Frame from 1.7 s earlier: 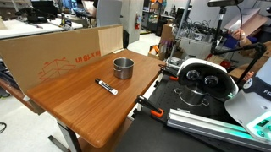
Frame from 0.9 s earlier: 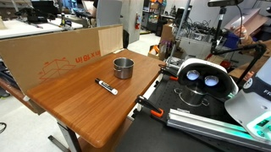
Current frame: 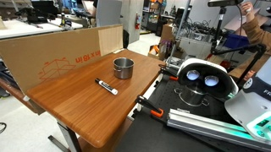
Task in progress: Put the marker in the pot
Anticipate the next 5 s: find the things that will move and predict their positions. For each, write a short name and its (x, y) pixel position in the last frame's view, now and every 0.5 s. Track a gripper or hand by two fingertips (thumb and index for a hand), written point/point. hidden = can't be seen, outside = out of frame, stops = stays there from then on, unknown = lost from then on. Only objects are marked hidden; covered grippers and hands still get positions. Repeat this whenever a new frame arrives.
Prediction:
human hand on the left: (246, 3)/(240, 5) (243, 10)/(237, 11) (242, 16)/(236, 17) (241, 25)/(235, 25) (240, 32)/(234, 32) (240, 38)/(234, 39) (241, 45)/(235, 46) (241, 52)/(235, 53) (240, 54)/(234, 55) (239, 56)/(233, 58) (239, 56)/(232, 58)
gripper: outside outside outside (160, 21)/(151, 23) (147, 37)/(137, 42) (135, 49)/(123, 56) (126, 61)/(113, 71) (123, 71)/(109, 83) (115, 78)/(100, 91) (113, 80)/(98, 93) (107, 82)/(100, 88)

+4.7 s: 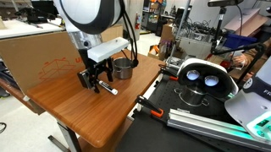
black and white marker: (106, 86) (106, 86) (105, 87) (102, 84) (95, 67) (98, 55) (107, 47) (116, 47) (121, 48) (122, 57) (121, 62)
human hand on the left: (239, 57)/(232, 58) (239, 56)/(232, 58) (238, 52)/(232, 54) (236, 41)/(230, 40) (236, 32)/(230, 31) (236, 31)/(230, 30) (237, 34)/(231, 34) (237, 38)/(231, 37) (239, 41)/(233, 40) (243, 46)/(236, 45) (242, 47)/(236, 46)
gripper: (111, 81)/(98, 92) (105, 84)/(101, 88) (105, 85)/(101, 88) (101, 85)/(97, 87) (92, 68)/(88, 71) (94, 43)/(89, 44) (106, 40)/(102, 41) (114, 43)/(110, 44) (118, 44)/(115, 45) (120, 53)/(117, 54) (120, 60)/(117, 62)

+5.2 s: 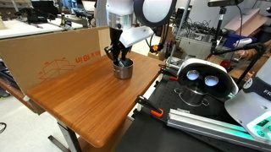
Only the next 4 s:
human hand on the left: (242, 47)/(235, 46) (242, 43)/(236, 42) (243, 39)/(237, 39) (244, 40)/(238, 40) (245, 44)/(239, 45) (248, 52)/(242, 53) (254, 68)/(248, 70) (252, 69)/(246, 71) (251, 70)/(245, 72)
gripper: (122, 60)/(116, 63) (126, 58)/(113, 65) (125, 55)/(111, 63) (119, 50)/(103, 57) (121, 48)/(104, 54) stops

